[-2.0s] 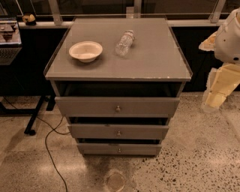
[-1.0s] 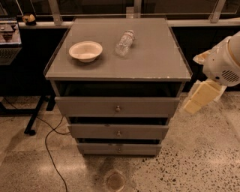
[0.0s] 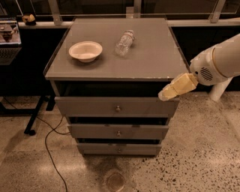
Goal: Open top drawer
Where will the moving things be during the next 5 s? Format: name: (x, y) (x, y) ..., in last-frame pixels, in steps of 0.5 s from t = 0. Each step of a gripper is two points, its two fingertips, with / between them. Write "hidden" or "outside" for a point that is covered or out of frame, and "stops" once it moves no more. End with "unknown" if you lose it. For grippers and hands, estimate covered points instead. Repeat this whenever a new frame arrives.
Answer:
robot gripper with yellow fingers: (161, 96)/(191, 61) (164, 91)/(183, 68) (170, 81)/(173, 78) (170, 80)/(173, 78) (169, 83)/(171, 81) (166, 88)/(168, 85) (164, 92)/(166, 90) (162, 93)/(165, 91) (161, 95)/(163, 93) (159, 96)/(162, 94) (156, 97)/(159, 95)

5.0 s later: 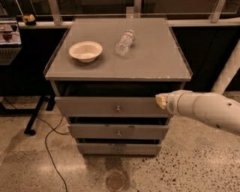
robot gripper with yellow fingers: (156, 97)/(159, 95) (153, 94)/(155, 93) (151, 92)/(153, 90) (151, 91)/(153, 90) (151, 91)/(153, 90) (152, 92)/(154, 90) (152, 93)/(154, 91) (152, 94)/(154, 92) (152, 94)/(155, 93) stops

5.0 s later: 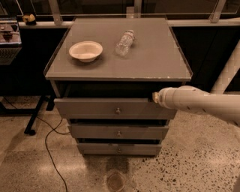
gray wooden drawer with knob: (118, 101) (117, 103) (117, 103) (117, 103) (117, 103) (117, 104) stops
robot gripper with yellow fingers: (153, 96)/(156, 94) (157, 98)/(159, 96) (155, 97)/(157, 96) (153, 97)/(155, 95) (153, 98)/(155, 97) (154, 100)/(156, 99) (155, 101)/(157, 99) (157, 102)/(159, 101) (159, 104)/(162, 102) (158, 104)/(160, 102) (152, 103)/(155, 102)

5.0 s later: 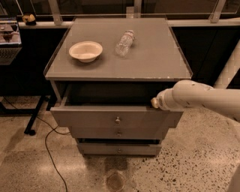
gray wooden drawer with knob: (117, 106) (117, 108) (117, 110) (117, 112) (117, 114) (117, 116) (116, 118) (116, 118) (116, 119) stops
robot gripper with yellow fingers: (152, 103)/(155, 102) (152, 106)/(154, 104) (152, 108)/(154, 107) (153, 111)/(155, 110) (157, 115)/(159, 113) (160, 120)/(162, 118) (165, 124)/(167, 123) (164, 126)/(166, 124) (163, 127)/(165, 125) (163, 128)/(165, 126) (165, 122)/(167, 120)

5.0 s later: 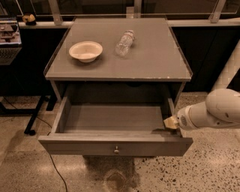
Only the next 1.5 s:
robot gripper with yellow fingers: (165, 122)/(167, 120) (168, 110)/(171, 108) (170, 105)/(172, 103) (163, 108)/(175, 102)

